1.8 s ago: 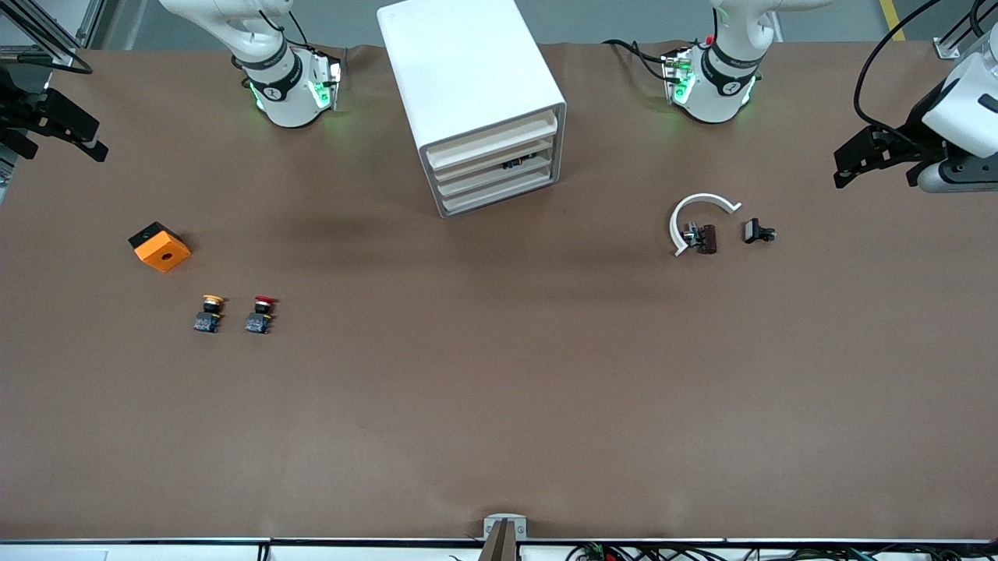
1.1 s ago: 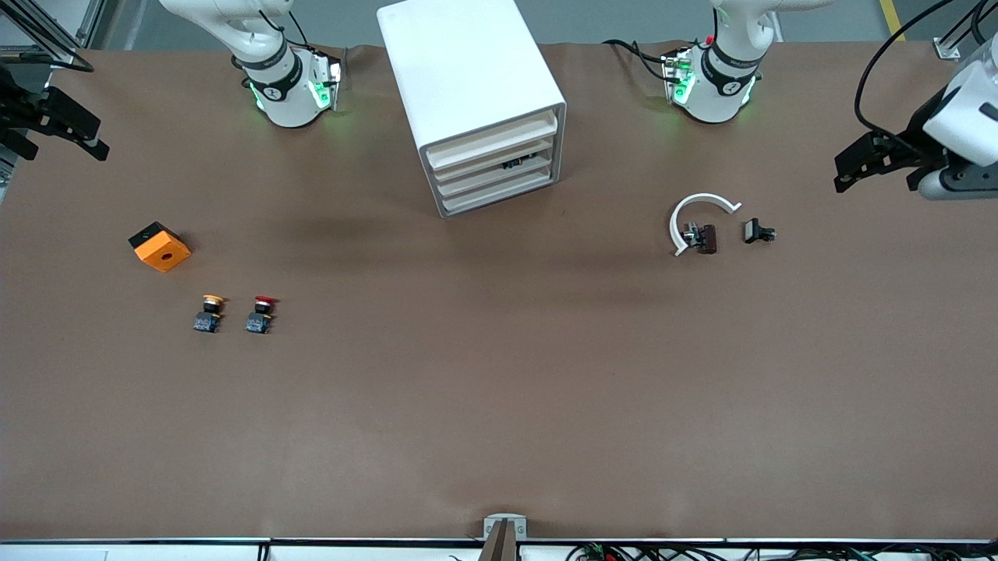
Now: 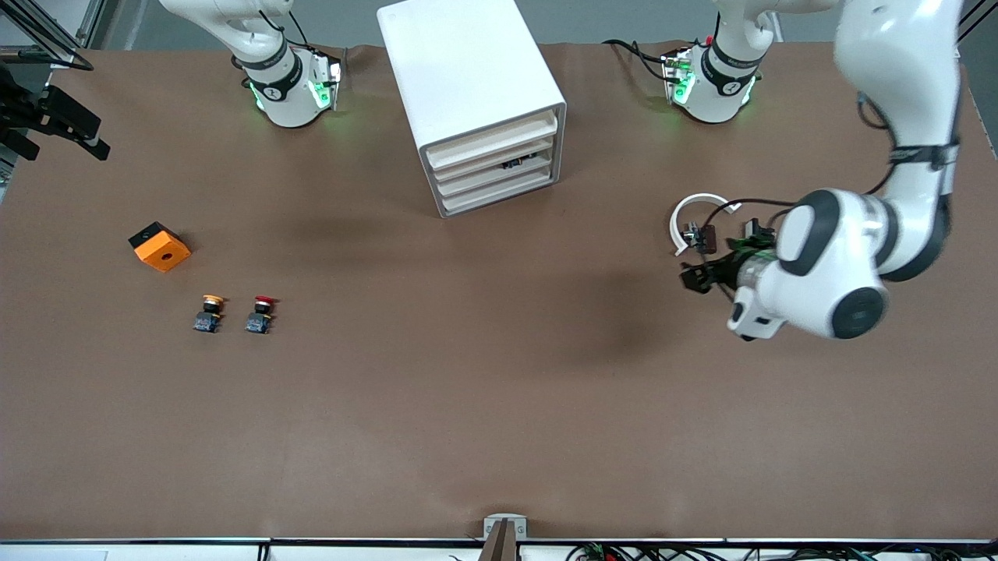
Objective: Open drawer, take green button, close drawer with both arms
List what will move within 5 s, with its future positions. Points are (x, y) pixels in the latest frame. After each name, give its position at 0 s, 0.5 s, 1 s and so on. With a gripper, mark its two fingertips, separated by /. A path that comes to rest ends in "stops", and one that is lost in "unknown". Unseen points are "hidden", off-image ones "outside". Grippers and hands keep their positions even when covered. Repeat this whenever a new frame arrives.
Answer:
white drawer: (488, 148) (488, 148) (488, 148) (488, 148) (488, 148) (488, 148) (488, 148) (488, 148) (489, 152) (493, 163) (496, 174)
green button: (519, 159) (519, 159) (519, 159) (519, 159) (519, 159) (519, 159) (519, 159) (519, 159) (521, 161) (526, 172) (530, 184)
robot's left gripper: (685, 266)/(726, 244) (625, 295)/(638, 254) (568, 278)/(571, 239) (511, 260)/(507, 224) (492, 237)/(485, 204) (489, 205)/(483, 184) (486, 190)/(481, 173) (482, 179)/(481, 175) (485, 183)/(484, 179) (492, 199)/(491, 195) (491, 215)/(490, 210)
robot's right gripper: (39, 155)/(106, 155) (36, 154)/(102, 154) (37, 155)/(103, 155) (43, 163)/(107, 164) (68, 191)/(128, 192) (91, 213)/(148, 215) (90, 217)/(147, 219) (89, 218)/(145, 220) (88, 223)/(144, 226) (127, 212)/(179, 231) (179, 200)/(226, 228)

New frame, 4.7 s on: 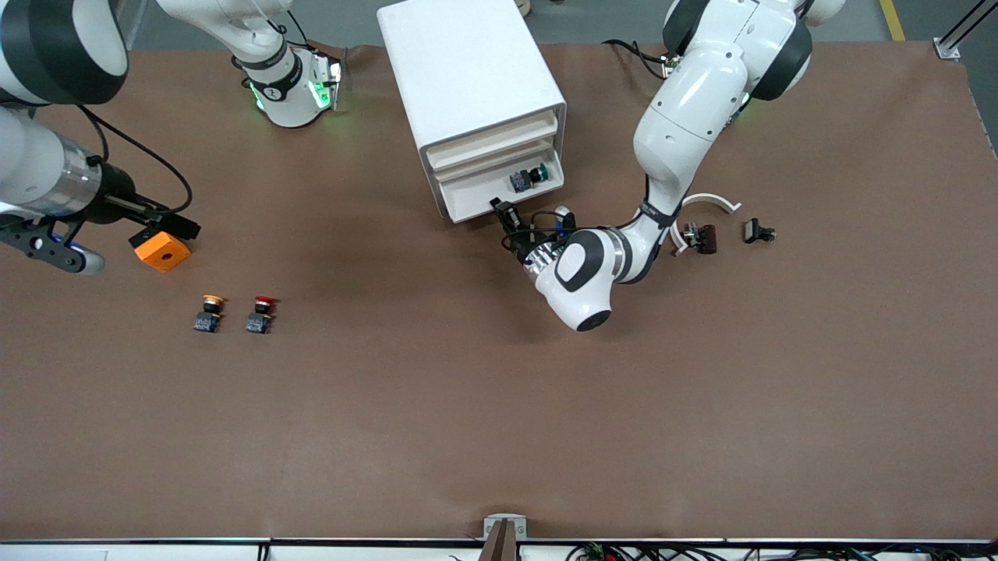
white drawer: (494, 168) (497, 177) (500, 186) stops
green button: (529, 178) (531, 187) (534, 197) (536, 204) (536, 204) (536, 204) (536, 204) (536, 204) (536, 204) (536, 204) hidden
robot's left gripper: (494, 205)/(492, 201) (492, 219)/(491, 214) (496, 231)/(494, 226) (498, 257)/(491, 236) (517, 284)/(514, 240) (572, 307)/(580, 254) (619, 314)/(640, 265) (693, 310)/(732, 270) (767, 285)/(819, 257) (823, 234)/(882, 222) (820, 225)/(880, 216)
robot's right gripper: (146, 208)/(196, 231) (194, 196)/(240, 227) (244, 188)/(286, 223) (282, 182)/(318, 221) (355, 189)/(384, 231) (400, 192)/(423, 234) (460, 199)/(480, 240) (495, 194)/(517, 231) (506, 192)/(528, 227) (512, 193)/(534, 227) (517, 195)/(536, 224)

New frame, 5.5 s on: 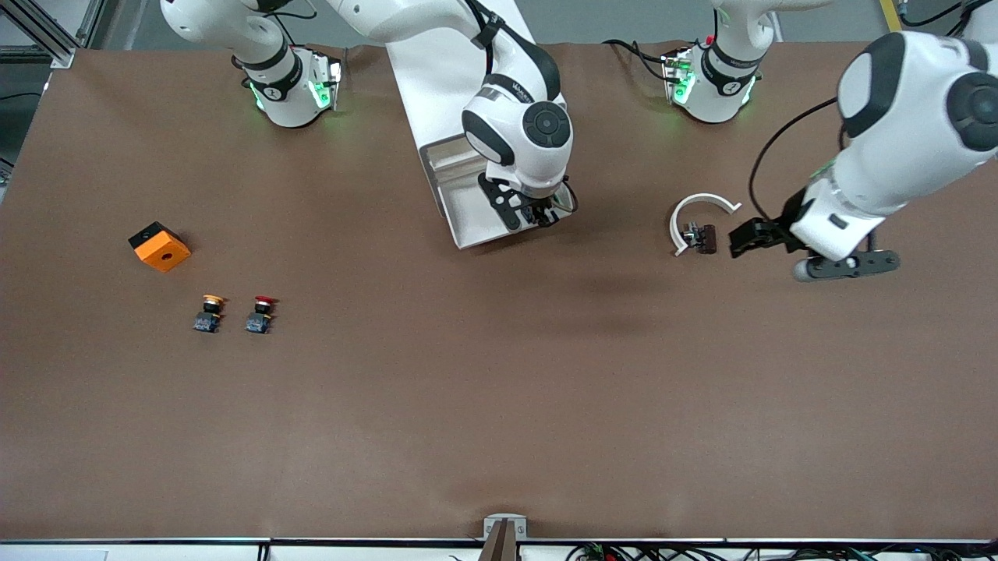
white drawer: (502, 193) (502, 193) (502, 193) (502, 193) (502, 191) (498, 180) (493, 165) (488, 151) stops
green button: hidden hidden hidden hidden (411, 251) (347, 284) (320, 307) (310, 316) stops
robot's left gripper: (733, 253)/(784, 248) (649, 268)/(696, 259) (578, 280)/(620, 271) (538, 272)/(577, 262) (512, 247)/(550, 234) (513, 227)/(551, 214) (499, 208)/(536, 197) (489, 191)/(525, 180) (486, 207)/(522, 191) (548, 274)/(585, 250) (630, 323)/(672, 297)
robot's right gripper: (525, 204)/(535, 219) (535, 205)/(545, 219) (508, 204)/(524, 215) (450, 226)/(471, 233) (389, 264)/(412, 266) (326, 298)/(349, 301) (297, 325)/(317, 328) (292, 329)/(311, 332) stops

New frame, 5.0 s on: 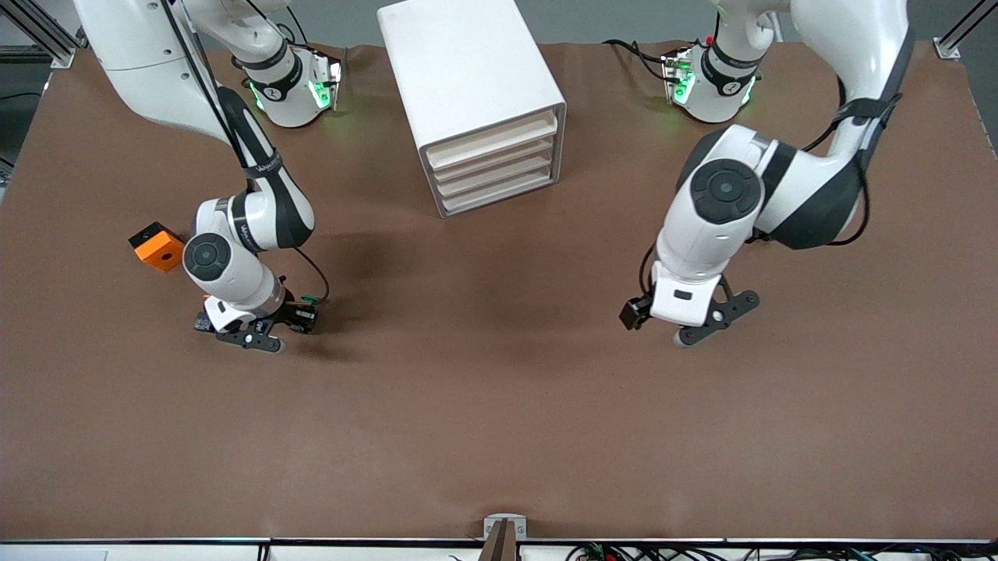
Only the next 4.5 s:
robot's left gripper: (636, 324)/(679, 299) (713, 309)/(767, 287) (802, 242)/(866, 230) (831, 188)/(899, 180) (844, 168)/(912, 160) (843, 167)/(911, 161) (852, 171)/(919, 163) (852, 172)/(919, 164) stops
robot's right gripper: (290, 323)/(307, 327) (295, 322)/(312, 325) (294, 321)/(312, 324) (280, 319)/(318, 327) (253, 316)/(297, 322) (183, 312)/(233, 314) (105, 265)/(160, 268) (81, 237)/(140, 240) (68, 233)/(129, 241) (58, 216)/(120, 222)

